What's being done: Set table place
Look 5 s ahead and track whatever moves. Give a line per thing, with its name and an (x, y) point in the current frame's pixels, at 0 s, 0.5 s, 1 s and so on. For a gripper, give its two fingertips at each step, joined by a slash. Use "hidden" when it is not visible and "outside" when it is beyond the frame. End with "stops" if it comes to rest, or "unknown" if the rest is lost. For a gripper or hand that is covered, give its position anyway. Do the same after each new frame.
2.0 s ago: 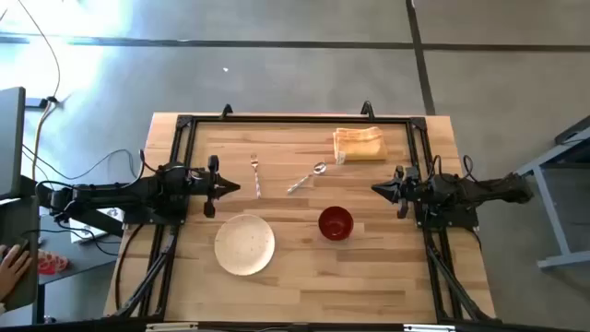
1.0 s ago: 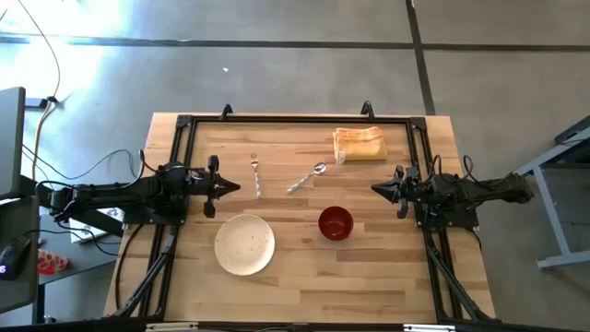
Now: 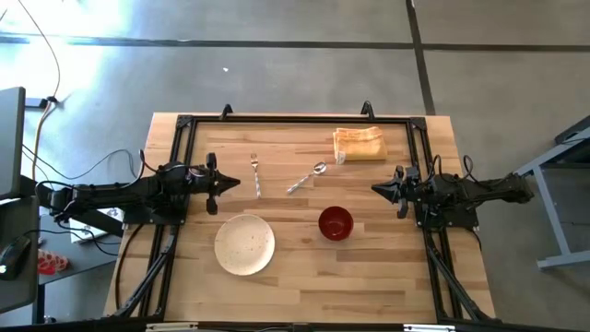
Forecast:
dark red cup: (336, 223) (336, 223) (336, 223) (336, 223) (336, 223) (336, 223) (336, 223) (336, 223) (324, 210) (319, 166) (315, 174)
robot's left gripper: (241, 183)/(241, 183) (239, 170)/(239, 171) (240, 157)/(240, 157) (249, 155)/(249, 155) (248, 156)/(248, 156) (248, 158)/(248, 158) (248, 160)/(248, 160) (246, 162)/(246, 162) (251, 172)/(251, 172) (273, 186)/(272, 188) (299, 184)/(291, 190)
robot's right gripper: (372, 187)/(372, 187) (373, 181)/(373, 181) (378, 161)/(378, 161) (363, 174)/(364, 174) (348, 188)/(353, 182) (338, 212)/(342, 204) (341, 214)/(346, 207) (341, 215)/(343, 212) (328, 196)/(328, 196) (326, 154)/(326, 154) (327, 155)/(327, 155)

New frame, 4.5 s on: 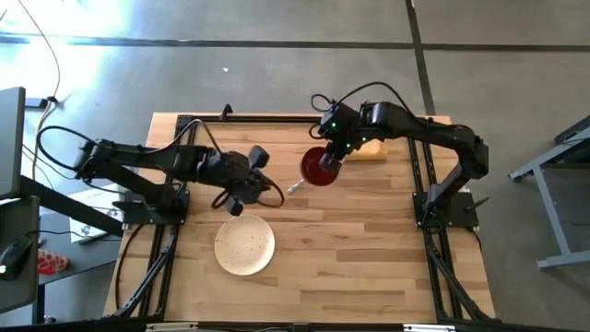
dark red cup: (319, 166) (315, 174) (311, 182) (307, 186) (307, 187) (307, 187) (313, 184) (315, 182) (313, 184) (307, 191) (299, 198)
robot's left gripper: (273, 186)/(272, 188) (299, 184)/(291, 190) (299, 190)/(290, 196) (298, 195)/(288, 200) (296, 197)/(288, 201) (292, 199)/(291, 200) (296, 197)/(296, 197) (298, 194)/(298, 194) (296, 198)/(296, 198) (294, 203)/(294, 203) (287, 208)/(287, 208)
robot's right gripper: (326, 154)/(326, 154) (327, 155)/(327, 155) (313, 168)/(313, 168) (310, 173)/(310, 173) (309, 174)/(309, 174) (308, 173)/(308, 173) (311, 169)/(313, 165) (314, 169)/(318, 158) stops

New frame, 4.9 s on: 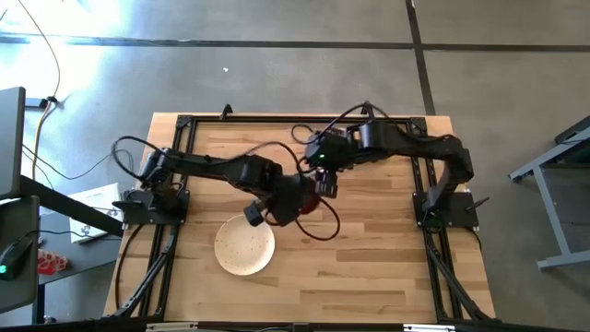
dark red cup: (302, 196) (287, 203) (271, 210) (255, 218) (249, 237) (245, 243) (246, 232) (243, 236) (245, 238) (245, 246) (245, 247)
robot's left gripper: (286, 208)/(286, 208) (282, 206)/(282, 207) (266, 217)/(266, 217) (251, 240)/(251, 240) (249, 258)/(249, 258) (251, 266)/(251, 266) (253, 246)/(253, 246) (248, 251)/(248, 251) (250, 254)/(250, 254) (254, 264)/(254, 264) (252, 265)/(252, 265)
robot's right gripper: (314, 174)/(317, 161) (343, 150)/(349, 137) (366, 125)/(374, 113) (364, 114)/(371, 102) (363, 126)/(369, 113) (359, 136)/(365, 122) (359, 137)/(362, 122) (357, 136)/(360, 121) (354, 132)/(358, 117) stops

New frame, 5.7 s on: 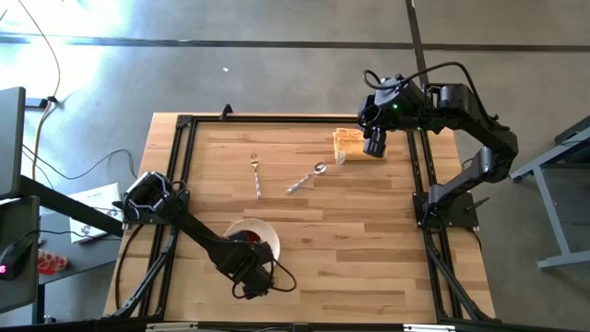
dark red cup: (245, 248) (245, 249) (245, 250) (245, 250) (245, 250) (245, 250) (245, 250) (245, 250) (245, 250) (255, 241) (256, 239)
robot's left gripper: (252, 264)/(253, 265) (255, 258)/(258, 266) (247, 238)/(250, 243) (250, 230)/(253, 235) (242, 186)/(244, 192) (228, 163)/(230, 169) stops
robot's right gripper: (355, 128)/(359, 113) (355, 128)/(359, 114) (354, 142)/(357, 128) (331, 190)/(332, 181) (296, 204)/(296, 204) (278, 235)/(278, 235) (273, 244)/(273, 244) (267, 243)/(267, 243) (271, 235)/(271, 235) (278, 232)/(278, 232) (280, 229)/(280, 229)

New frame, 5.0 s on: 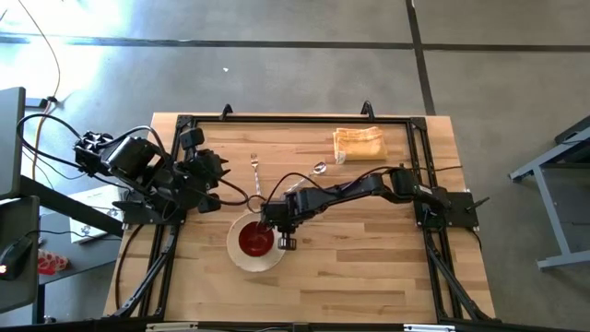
dark red cup: (256, 239) (256, 239) (256, 239) (258, 239) (268, 237) (278, 235) (278, 235) (282, 235) (288, 235) stops
cream speckled plate: (256, 242) (256, 242) (256, 242) (258, 241) (269, 240) (279, 238) (279, 238) (283, 238) (290, 238) stops
robot's left gripper: (228, 163)/(230, 169) (204, 231)/(204, 233) (214, 255)/(214, 255) (223, 244)/(223, 244) (239, 242)/(239, 242) (253, 232)/(253, 232) (241, 231)/(241, 231) (248, 238)/(248, 238) (261, 237)/(261, 237) (253, 237)/(253, 237) (262, 241)/(262, 241)
robot's right gripper: (280, 229)/(280, 229) (295, 196)/(295, 196) (322, 155)/(322, 155) (357, 132)/(357, 132) (364, 131)/(364, 131) (366, 131)/(366, 131) (367, 131)/(367, 131) (367, 131)/(367, 131) (367, 131)/(367, 131) (374, 131)/(374, 131) (373, 131)/(373, 131)

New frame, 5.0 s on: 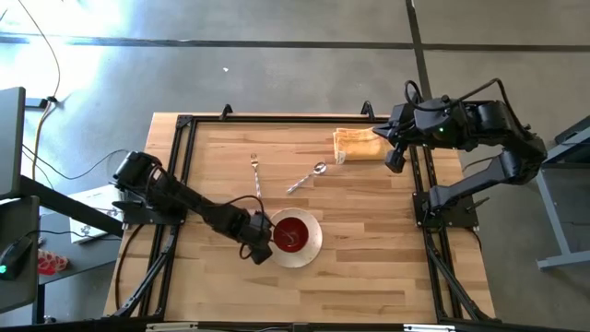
dark red cup: (290, 234) (305, 233) (317, 232) (318, 231) (318, 231) (320, 228) (323, 221) (325, 215) (326, 212) (327, 208) (327, 207)
cream speckled plate: (293, 237) (308, 236) (320, 234) (322, 234) (322, 234) (323, 231) (326, 223) (329, 218) (330, 215) (332, 212) (333, 210)
robot's left gripper: (262, 241)/(262, 241) (281, 236)/(281, 236) (285, 224)/(285, 224) (238, 174)/(238, 174) (227, 192)/(227, 192) (222, 205)/(222, 205) stops
robot's right gripper: (373, 131)/(373, 131) (374, 131)/(374, 131) (373, 140)/(373, 140) (326, 204)/(326, 204) (301, 276)/(301, 276) (296, 271)/(296, 271) (309, 256)/(309, 256) (314, 241)/(314, 241) (312, 229)/(312, 229) (324, 211)/(324, 211) (324, 201)/(324, 201)

